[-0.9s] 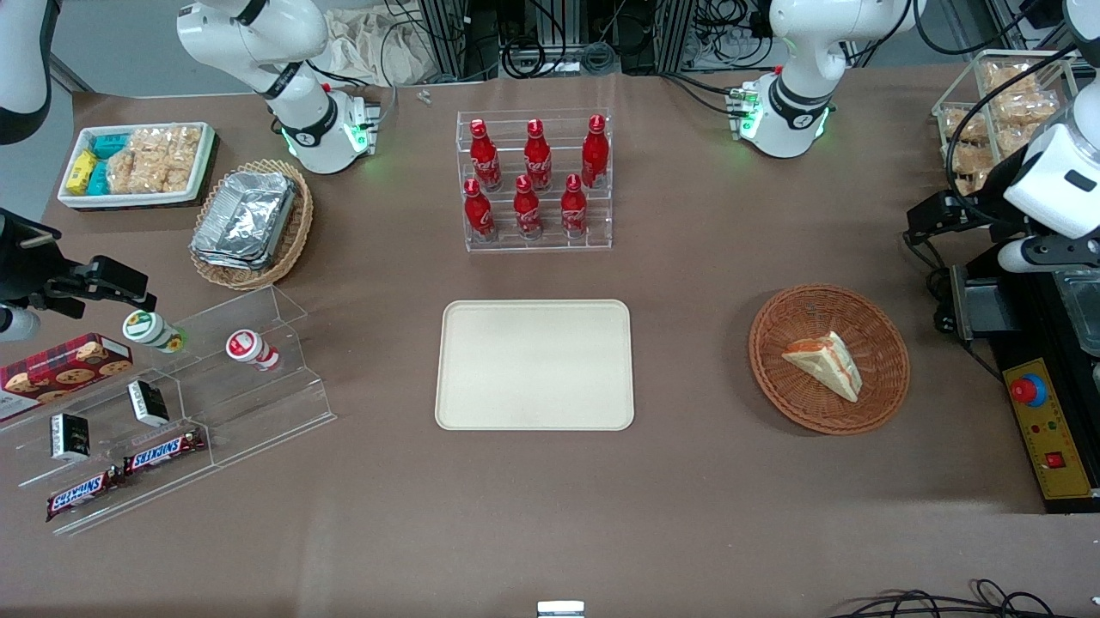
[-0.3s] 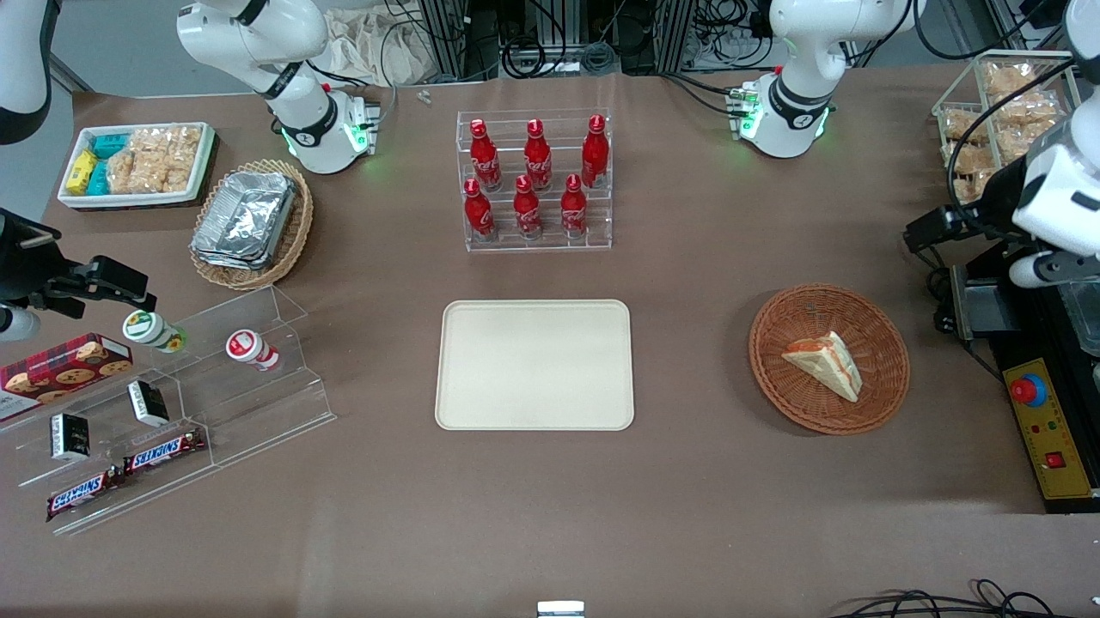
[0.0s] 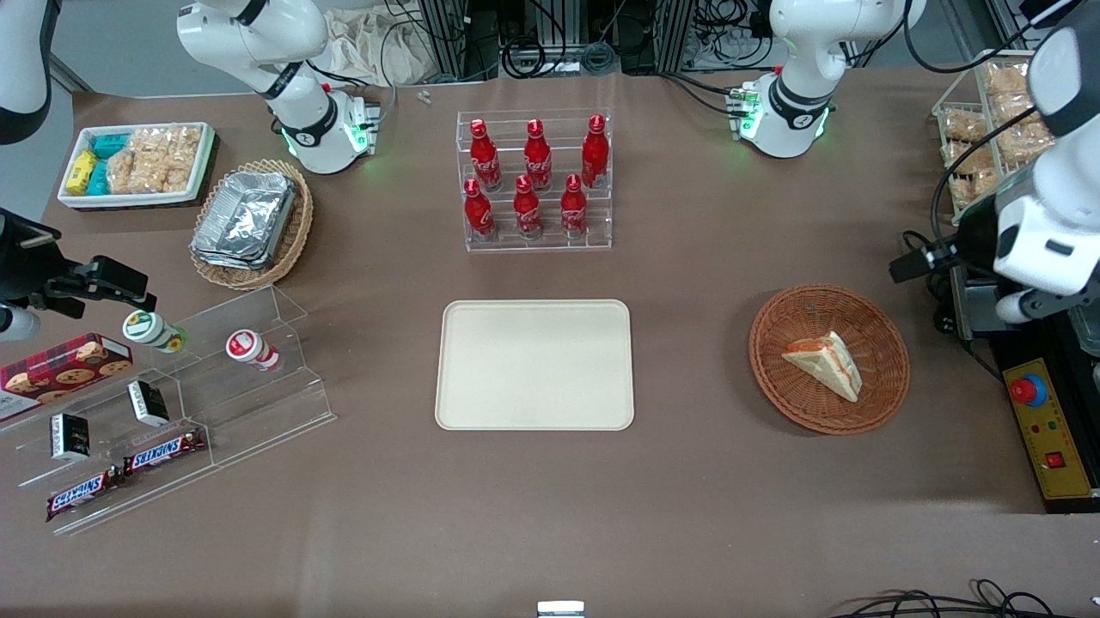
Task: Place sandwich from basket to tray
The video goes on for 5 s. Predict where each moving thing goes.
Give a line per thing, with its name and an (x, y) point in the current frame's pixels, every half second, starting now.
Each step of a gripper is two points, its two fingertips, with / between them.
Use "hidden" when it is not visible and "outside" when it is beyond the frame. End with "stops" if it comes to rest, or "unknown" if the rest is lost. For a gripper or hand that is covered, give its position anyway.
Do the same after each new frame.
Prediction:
triangular sandwich: (827, 362) (827, 362) (827, 362) (827, 362) (827, 362) (825, 367) (834, 364) (841, 318) (716, 327) (647, 353) (612, 360)
gripper: (897, 288)/(956, 266) (881, 327)/(923, 294) (845, 366)/(874, 328) (832, 378)/(857, 340) (815, 384)/(838, 347) (817, 377)/(826, 361) (833, 365)/(839, 356) (831, 307)/(840, 302) (705, 298)/(715, 298) (633, 329)/(641, 329) (604, 344)/(612, 345)

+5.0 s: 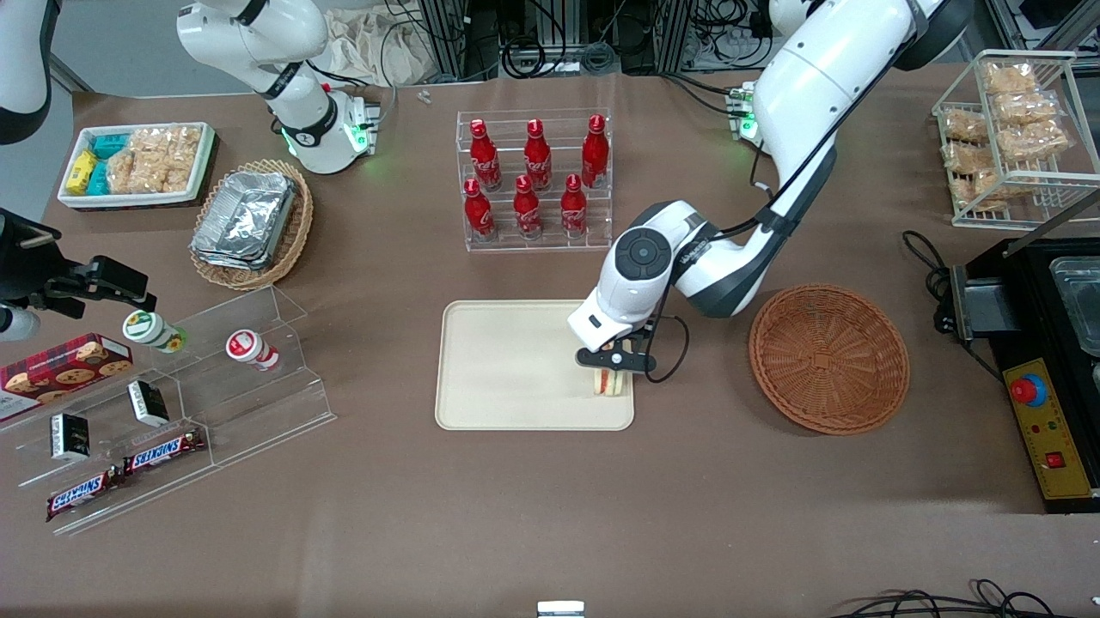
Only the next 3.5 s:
gripper: (603, 344)/(611, 345) (600, 351)/(619, 353) (589, 355)/(637, 353) (650, 350)/(706, 340) (757, 323)/(819, 317) (872, 269)/(939, 262) (901, 261)/(968, 252) unknown

